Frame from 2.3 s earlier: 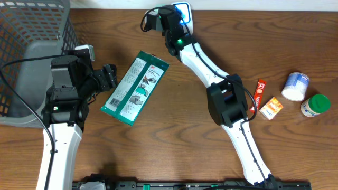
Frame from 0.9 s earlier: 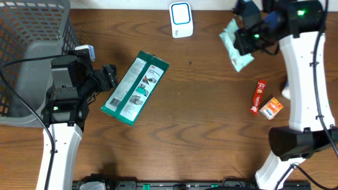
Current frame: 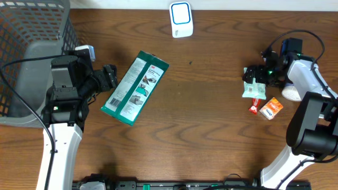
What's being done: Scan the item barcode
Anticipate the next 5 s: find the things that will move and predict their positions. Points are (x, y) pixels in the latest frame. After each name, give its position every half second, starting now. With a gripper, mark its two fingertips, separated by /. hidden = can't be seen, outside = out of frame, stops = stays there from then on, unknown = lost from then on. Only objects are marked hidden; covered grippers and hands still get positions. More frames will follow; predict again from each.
green 3M package: (135, 88) (135, 88) (135, 88) (135, 88) (136, 88) (142, 89) (148, 90) (149, 90) (149, 90) (153, 91) (159, 93)
pale mint wipes packet: (254, 83) (254, 84) (263, 83) stops
red stick sachet: (258, 97) (258, 97) (265, 98) stops
robot's left gripper: (94, 72)/(115, 68) (94, 72)/(115, 68) (94, 72)/(115, 68) (94, 72)/(115, 68) (107, 86)/(113, 85) (114, 86)/(115, 86) (128, 99)/(129, 99) (129, 89)/(131, 89) (125, 86)/(127, 85) (135, 86)/(136, 86) (142, 93)/(144, 93)
robot's right gripper: (244, 77)/(265, 81) (243, 70)/(243, 70) (250, 87)/(250, 87) (219, 73)/(235, 77) (192, 87)/(209, 88) (179, 95)/(195, 95) (177, 94)/(196, 97) (169, 88)/(188, 86) (169, 83)/(187, 79) (168, 91)/(182, 89) (160, 94)/(174, 96)

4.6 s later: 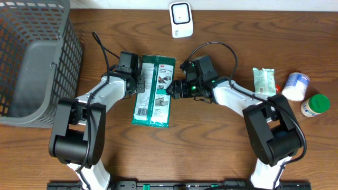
green 3M package: (154, 91) (160, 94) (165, 99) (173, 101) (191, 102) (201, 107) (213, 101) (246, 52) (246, 6) (192, 4) (187, 8)
robot's left gripper: (135, 86)/(136, 86) (145, 95)/(147, 95) (150, 97)/(152, 97) (135, 83)/(140, 82) (105, 80)/(113, 77) (103, 84)/(113, 81) (95, 85)/(113, 79) (91, 87)/(111, 79) stops
robot's right gripper: (167, 91)/(181, 90) (160, 94)/(173, 97) (165, 102)/(170, 103) (173, 105)/(173, 105) (194, 107)/(194, 107) (202, 113)/(202, 113) (209, 109)/(209, 109) (245, 58)/(245, 58) outside outside outside

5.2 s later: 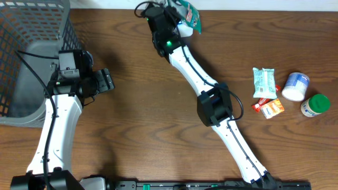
green 3M package: (184, 11) (178, 7) (178, 12) hidden (271, 54) (259, 76) (250, 91) stops
robot's right gripper: (173, 11)/(173, 11) (166, 4)/(166, 4) (166, 9)/(166, 9) outside (285, 30)/(285, 30) (257, 84)/(258, 84) (256, 80)/(280, 84) (258, 78)/(282, 81) (258, 78)/(282, 81) (267, 66)/(300, 64) (274, 120)/(319, 106)

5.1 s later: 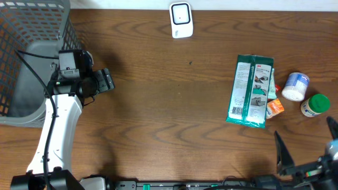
robot's left gripper: (91, 87)/(111, 79) (90, 87)/(111, 79) (90, 87)/(111, 79) (90, 87)/(111, 79) (90, 87)/(111, 79) (80, 79)/(103, 72) (53, 115)/(85, 111) (53, 135)/(84, 132) (49, 105)/(80, 109) (78, 101)/(100, 99) (92, 108)/(114, 107)
robot's right gripper: (275, 130)/(321, 116) (269, 108)/(312, 104) (249, 104)/(278, 104) (245, 107)/(274, 107) stops

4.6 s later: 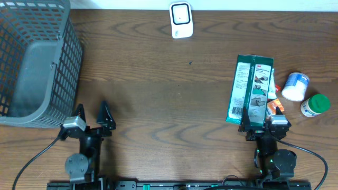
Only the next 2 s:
robot's left gripper: (83, 105)/(103, 101) (92, 108)/(114, 107) stops

